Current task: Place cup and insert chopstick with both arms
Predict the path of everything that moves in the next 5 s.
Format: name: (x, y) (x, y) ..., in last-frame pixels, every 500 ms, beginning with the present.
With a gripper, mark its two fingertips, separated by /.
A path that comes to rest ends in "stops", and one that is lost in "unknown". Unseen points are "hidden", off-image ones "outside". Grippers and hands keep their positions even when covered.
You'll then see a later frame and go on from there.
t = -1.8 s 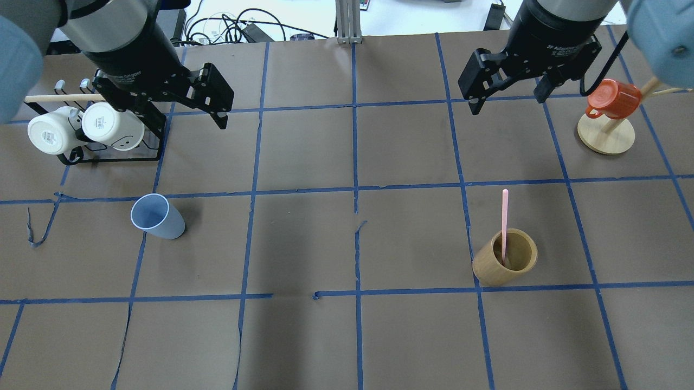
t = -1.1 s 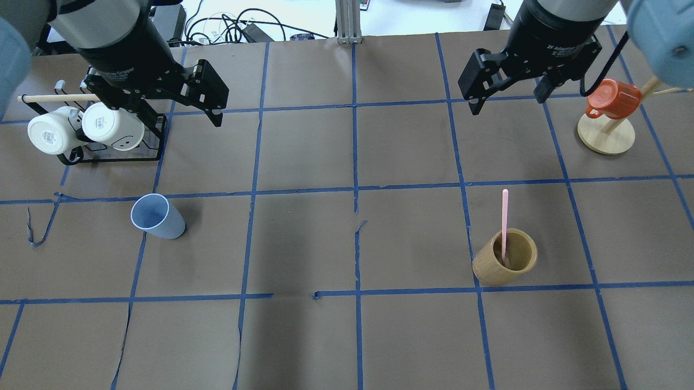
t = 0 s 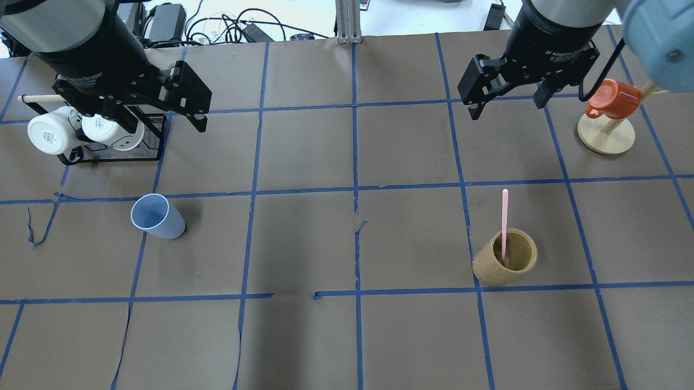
light blue cup: (158, 217) (158, 217) (158, 217) (158, 217) (158, 217) (158, 217) (158, 217) (158, 217) (158, 217) (176, 207) (207, 190)
pink chopstick: (504, 231) (504, 231) (504, 231) (504, 231) (504, 231) (504, 231) (502, 231) (502, 227) (515, 198) (522, 171) (522, 150)
robot's left gripper: (139, 129)/(202, 127) (131, 127)/(196, 125) (128, 128)/(193, 126) (131, 127)/(195, 125) (130, 155)/(182, 156) (142, 170)/(186, 174) (154, 193)/(194, 196) (157, 208)/(193, 211) (161, 216)/(182, 216) (172, 210)/(174, 210) (219, 185)/(221, 184)
robot's right gripper: (476, 115)/(536, 105) (478, 115)/(538, 105) (483, 149)/(539, 141) (483, 198)/(535, 192) (477, 205)/(525, 199) (484, 212)/(518, 208) (502, 213)/(513, 212) (504, 207)/(509, 206) (520, 171)/(526, 170) (540, 129)/(546, 128) (535, 111)/(541, 110)

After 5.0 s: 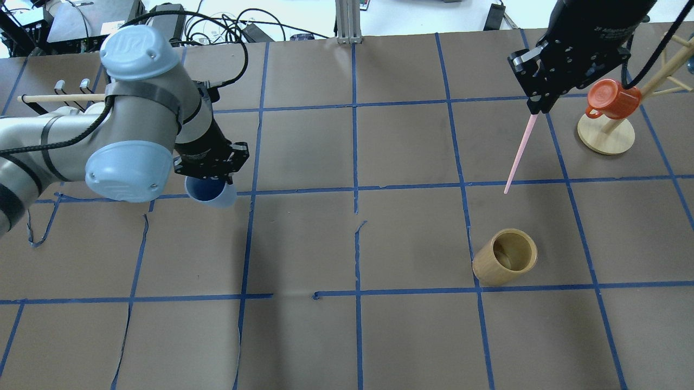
light blue cup: (210, 188) (291, 176) (324, 167) (344, 169) (352, 176) (357, 177) stops
pink chopstick: (522, 148) (502, 141) (494, 147) (490, 152) (488, 154) (485, 150) (460, 139) (412, 126) (383, 121) (372, 131) (363, 144)
robot's left gripper: (226, 182)/(229, 181) (310, 165)/(312, 164) (344, 149)/(346, 148) (361, 158)/(363, 158) (365, 166)/(367, 165) (355, 167)/(375, 158) (310, 147)/(353, 134) (240, 137)/(290, 130) (195, 147)/(250, 146) (177, 131)/(233, 130) (182, 118)/(237, 116)
robot's right gripper: (534, 109)/(540, 109) (514, 103)/(520, 102) (501, 118)/(507, 117) (499, 120)/(505, 119) (498, 122)/(503, 121) (497, 122)/(502, 121) (472, 110)/(477, 109) (412, 105)/(418, 104) (379, 105)/(384, 104) (359, 112)/(364, 111) (361, 131)/(365, 130)

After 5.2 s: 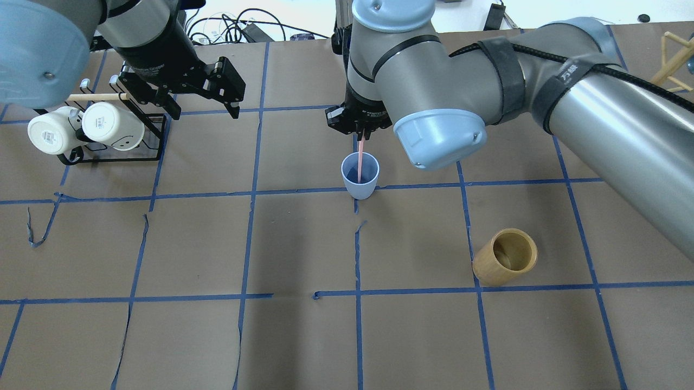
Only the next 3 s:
robot's left gripper: (181, 116)/(235, 113) (159, 112)/(216, 108) (167, 101)/(222, 96) (164, 93)/(218, 88) (162, 82)/(216, 77) (164, 93)/(218, 87) (156, 96)/(211, 91)
robot's right gripper: (362, 136)/(366, 136) (366, 145)/(370, 144) (352, 126)/(381, 122) (376, 88)/(425, 82) (469, 110)/(518, 101) (487, 101)/(547, 88) (486, 95)/(548, 85)

